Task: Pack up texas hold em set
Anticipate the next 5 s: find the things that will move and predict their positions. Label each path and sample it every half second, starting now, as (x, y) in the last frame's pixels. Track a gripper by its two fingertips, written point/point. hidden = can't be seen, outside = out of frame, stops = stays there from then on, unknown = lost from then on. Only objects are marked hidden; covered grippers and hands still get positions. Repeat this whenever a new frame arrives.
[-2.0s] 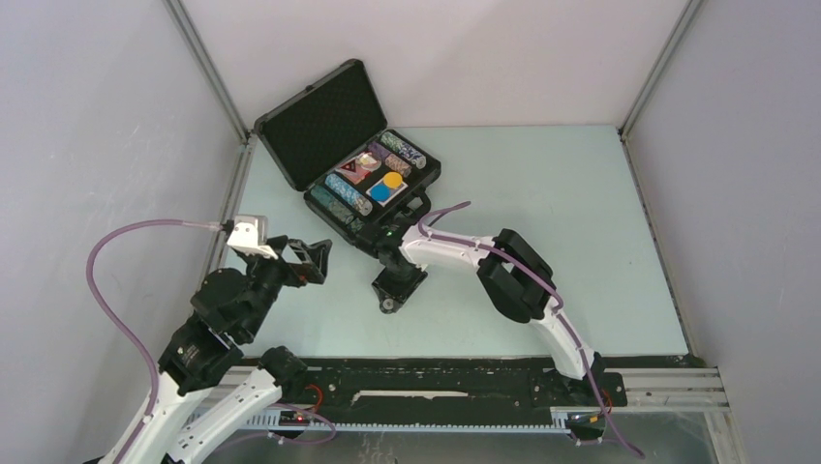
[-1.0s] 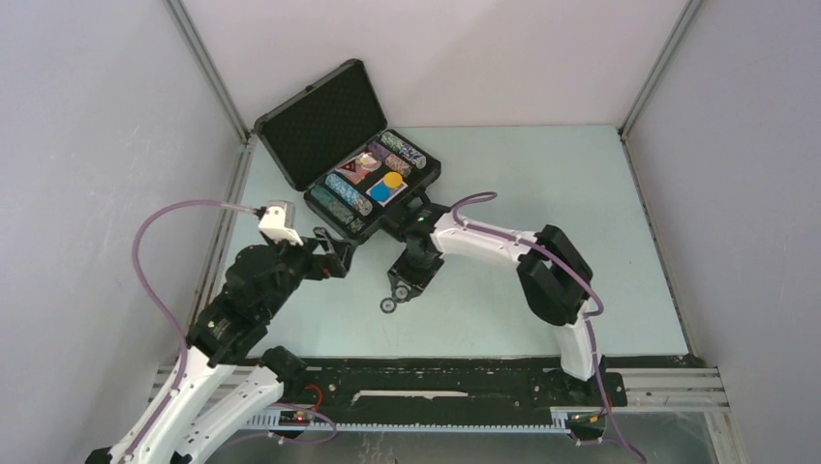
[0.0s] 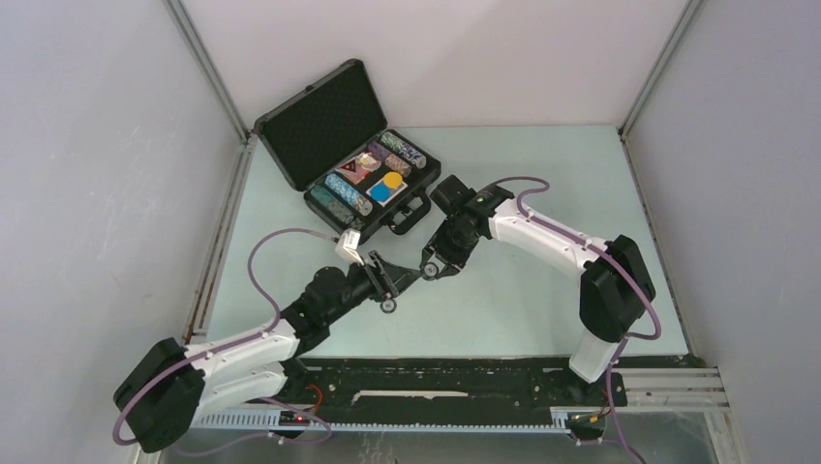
black and white poker chip: (430, 269) (427, 267) (427, 265) (429, 255) (414, 248) hidden hidden hidden hidden hidden hidden
robot's left gripper: (407, 275)/(419, 272) (416, 275)/(426, 273) (421, 267)/(426, 266) (429, 255)/(429, 255) (412, 247)/(412, 247) (377, 230)/(377, 230) (369, 226)/(369, 226) (368, 223)/(368, 223) (371, 224)/(371, 224) (367, 224)/(367, 224) (359, 223)/(359, 223)
robot's right gripper: (424, 266)/(438, 276) (421, 263)/(434, 273) (420, 261)/(433, 272) (424, 250)/(437, 261) (431, 226)/(448, 239) (464, 164)/(484, 166) (489, 191)/(504, 189) (485, 188)/(496, 183) (481, 189)/(490, 184) stops

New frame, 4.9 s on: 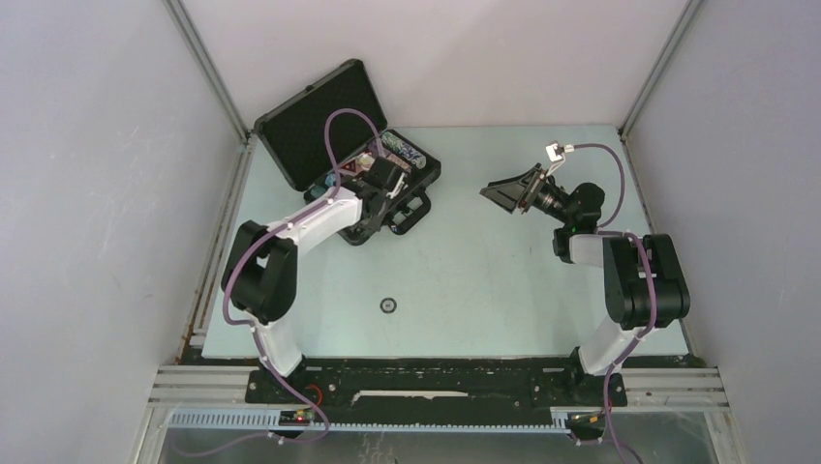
black and white poker chip: (387, 305) (387, 305) (387, 305) (387, 305) (387, 305) (387, 305) (387, 305) (387, 305) (387, 305) (395, 301) (418, 290)
robot's left gripper: (362, 223)/(362, 223) (350, 223)/(357, 226) (343, 215)/(361, 223) (313, 176)/(348, 179) (279, 183)/(312, 181) (258, 189)/(290, 185) (257, 188)/(289, 184) (257, 188)/(289, 184) (259, 187)/(291, 184) (275, 184)/(309, 179) (282, 182)/(315, 170)
robot's right gripper: (482, 189)/(488, 183) (482, 188)/(488, 184) (481, 191)/(487, 187) (420, 208)/(444, 201) (383, 310)/(412, 292) (383, 319)/(407, 300) (382, 314)/(404, 295) (382, 311)/(401, 295) (384, 309)/(397, 298) (389, 308)/(400, 298) (422, 286)/(434, 279)

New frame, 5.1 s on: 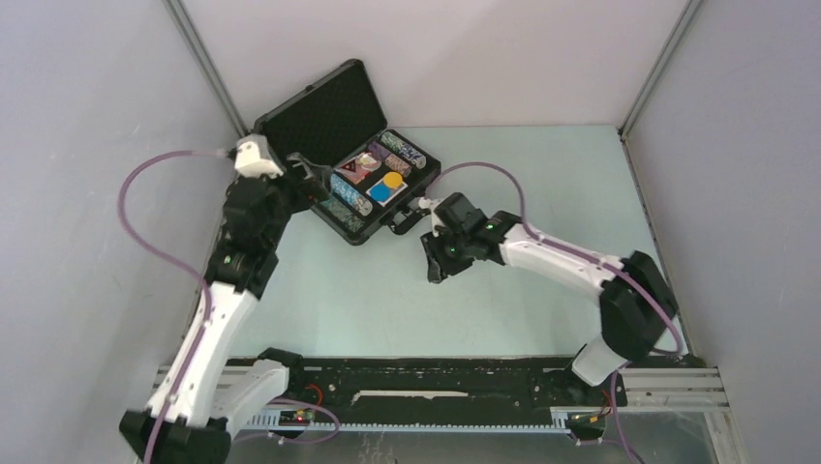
robot's left gripper: (298, 179)/(329, 168) (394, 215)/(416, 212) (412, 225)/(430, 222) (423, 238)/(435, 237) (431, 245)/(434, 245) (417, 228)/(417, 228) (391, 205)/(391, 205) (375, 238)/(375, 238) (365, 228)/(365, 228) (361, 227)/(361, 227) (350, 222)/(356, 225)
robot's right gripper: (430, 279)/(442, 273) (444, 259)/(454, 250) (430, 255)/(440, 245) (430, 250)/(440, 240) (431, 250)/(441, 240) (418, 239)/(442, 212) (435, 209)/(462, 191) (439, 214)/(461, 193) (438, 217)/(458, 195) stops

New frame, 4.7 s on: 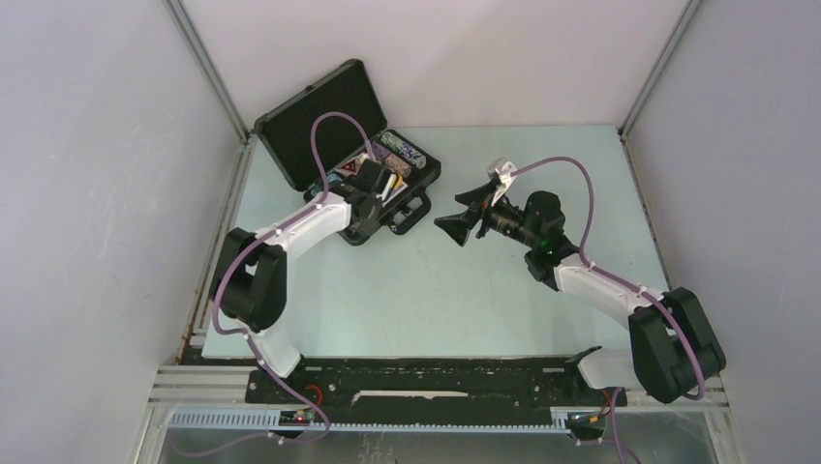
black poker case with hinged lid: (348, 153) (348, 153) (348, 153) (348, 153) (348, 153) (348, 153) (348, 153) (349, 153) (353, 154) (358, 157) (365, 168)
robot's left gripper: (356, 226)/(356, 226) (345, 221)/(355, 225) (311, 192)/(337, 193) (253, 136)/(285, 120) (264, 76)/(296, 62) (279, 97)/(310, 87) (279, 102)/(309, 93) (286, 103)/(315, 96) (302, 109)/(329, 103) (313, 118)/(339, 111) (340, 138)/(362, 130)
robot's right gripper: (436, 219)/(455, 197) (434, 219)/(453, 197) (433, 217)/(452, 196) (433, 214)/(453, 194) (436, 209)/(456, 191) (433, 208)/(452, 191) (433, 209)/(451, 192) (428, 204)/(446, 189) (418, 184)/(432, 183) (446, 171)/(448, 183) (442, 168)/(443, 182)

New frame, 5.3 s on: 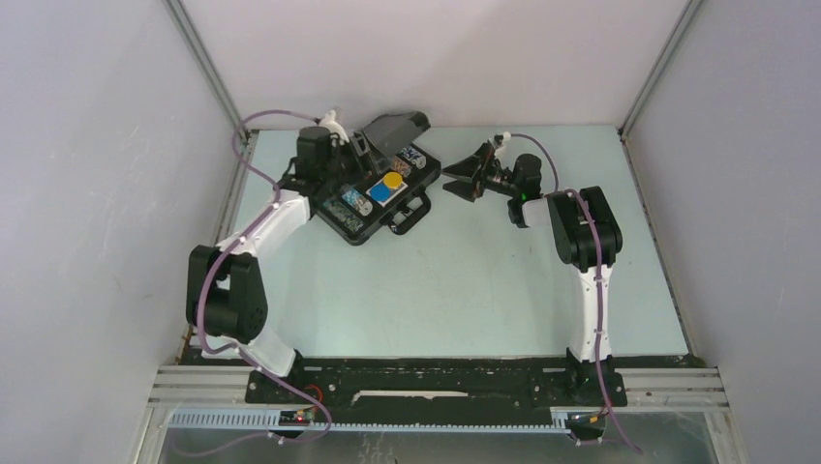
robot's left gripper: (369, 169)/(389, 161) (366, 200)/(388, 192) (376, 197)/(396, 189) (379, 196)/(395, 185) (380, 195)/(395, 181) stops
robot's right gripper: (441, 171)/(443, 185) (438, 180)/(444, 195) (428, 198)/(436, 210) (423, 208)/(427, 213) (416, 216)/(421, 222) (410, 212)/(413, 216) (403, 201)/(406, 206) (398, 201)/(403, 206) (397, 201)/(402, 205) (398, 187)/(402, 190) (406, 200)/(415, 203)

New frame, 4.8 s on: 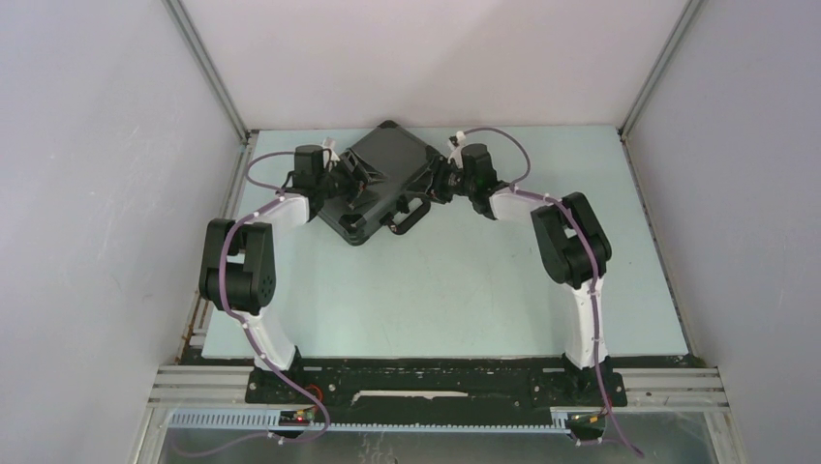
robot's left gripper: (379, 196)/(390, 179) (379, 196)/(389, 179) (379, 196)/(389, 179) (379, 196)/(389, 179) (378, 196)/(389, 179) (377, 197)/(388, 180) (376, 198)/(386, 181) (376, 198)/(386, 180) (378, 202)/(396, 189) (388, 184)/(416, 196) (304, 189)/(330, 216)
robot's right gripper: (406, 190)/(413, 194) (409, 215)/(412, 215) (409, 215)/(409, 215) (408, 214)/(408, 214) (407, 214)/(407, 214) (407, 214)/(407, 214) (407, 214)/(407, 214) (405, 214)/(405, 214) (434, 178)/(451, 184) (469, 249)/(501, 238) (549, 272)/(574, 254)

